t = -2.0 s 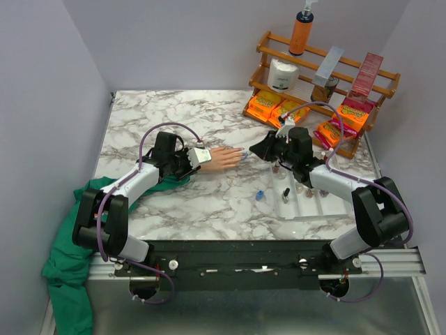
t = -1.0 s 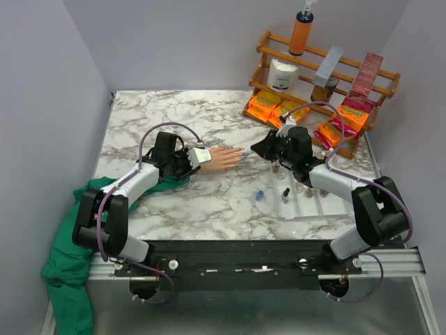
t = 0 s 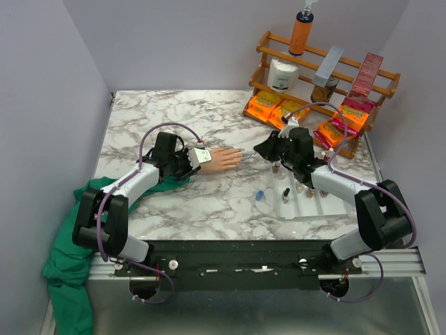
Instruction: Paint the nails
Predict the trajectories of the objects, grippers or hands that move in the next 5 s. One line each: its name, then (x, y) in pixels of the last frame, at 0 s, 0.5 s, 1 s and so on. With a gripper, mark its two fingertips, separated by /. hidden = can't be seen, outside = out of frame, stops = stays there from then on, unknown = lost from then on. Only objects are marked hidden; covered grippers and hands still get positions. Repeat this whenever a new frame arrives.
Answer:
mannequin hand: (219, 160) (219, 160) (219, 160) (219, 160) (219, 160) (219, 160) (219, 160) (219, 162) (218, 167) stops
nail polish brush cap: (254, 150) (253, 149) (248, 151) (248, 149) (248, 149) (250, 150) (253, 152) (259, 152) (261, 149) (261, 148) (269, 145)
robot's left gripper: (192, 167)/(194, 173) (192, 167)/(194, 173) (192, 166)/(194, 172) (192, 167)/(195, 173) (192, 167)/(195, 173) (192, 167)/(195, 173) (192, 167)/(195, 173) (192, 167)/(195, 173) (191, 171)/(193, 177) (190, 170)/(194, 181) (195, 165)/(199, 181)
robot's right gripper: (257, 147)/(258, 147) (255, 147)/(257, 147) (251, 148)/(252, 148) (250, 147)/(252, 146) (250, 147)/(252, 147) (251, 147)/(253, 147) (253, 150)/(255, 150) (263, 148)/(264, 148) (264, 148)/(266, 147) (265, 145)/(267, 144) (267, 143)/(269, 143)

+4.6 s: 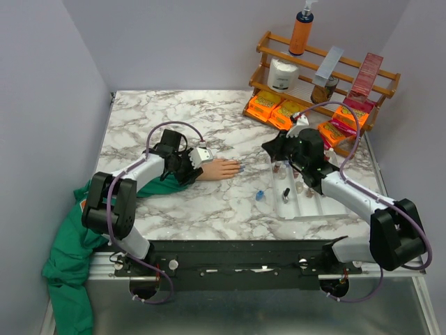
blue nail polish bottle: (259, 195) (259, 195) (259, 195) (259, 195) (259, 195) (259, 195) (259, 195) (259, 195) (259, 197) hidden (249, 185)
nail polish brush cap: (261, 148) (270, 144) (276, 142) (279, 144) (283, 144) (284, 144) (284, 144) (286, 144) (287, 143) (279, 150) (265, 168)
robot's left gripper: (190, 170)/(194, 182) (198, 163)/(203, 179) (237, 191)/(244, 208) (248, 194)/(257, 208) (254, 190)/(262, 199) (258, 189)/(264, 196) (257, 190)/(262, 197) (259, 191)/(262, 195) (255, 192)/(258, 197) (249, 179)/(250, 184) (248, 188)/(248, 192)
robot's right gripper: (265, 144)/(267, 144) (269, 142)/(270, 142) (280, 138)/(282, 138) (285, 138)/(287, 138) (288, 139)/(290, 139) (289, 139)/(291, 139) (290, 140)/(292, 140) (291, 140)/(293, 140) (294, 137)/(297, 137) (280, 146)/(282, 144) (266, 165)/(267, 164)

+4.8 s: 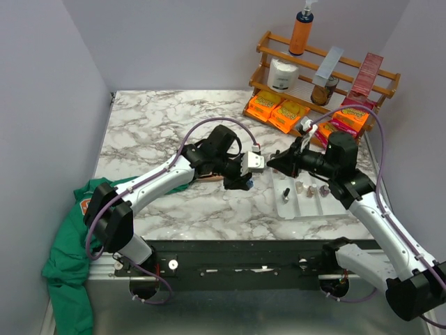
blue nail polish bottle: (249, 184) (249, 186) (249, 187) (251, 186) (252, 184) (250, 177) (250, 173) (247, 171) (248, 182) stops
nail polish brush cap: (267, 165) (262, 171) (258, 176) (257, 177) (255, 179) (254, 172) (253, 168) (250, 167) (252, 175) stops
robot's left gripper: (249, 184)/(249, 189) (249, 189)/(249, 193) (250, 188)/(250, 193) (251, 186)/(251, 191) (253, 184)/(253, 189) (251, 177)/(253, 181) (251, 173)/(253, 178) (248, 170)/(249, 175) (250, 179)/(250, 184) (252, 181)/(251, 186) (251, 183)/(251, 187)
robot's right gripper: (269, 161)/(270, 160) (261, 169)/(262, 167) (260, 171)/(261, 169) (259, 173)/(260, 172) (256, 175)/(257, 173) (255, 168)/(256, 167) (254, 165)/(258, 164) (253, 166)/(269, 157) (264, 174)/(269, 159) (258, 178)/(259, 167) (255, 174)/(256, 172)

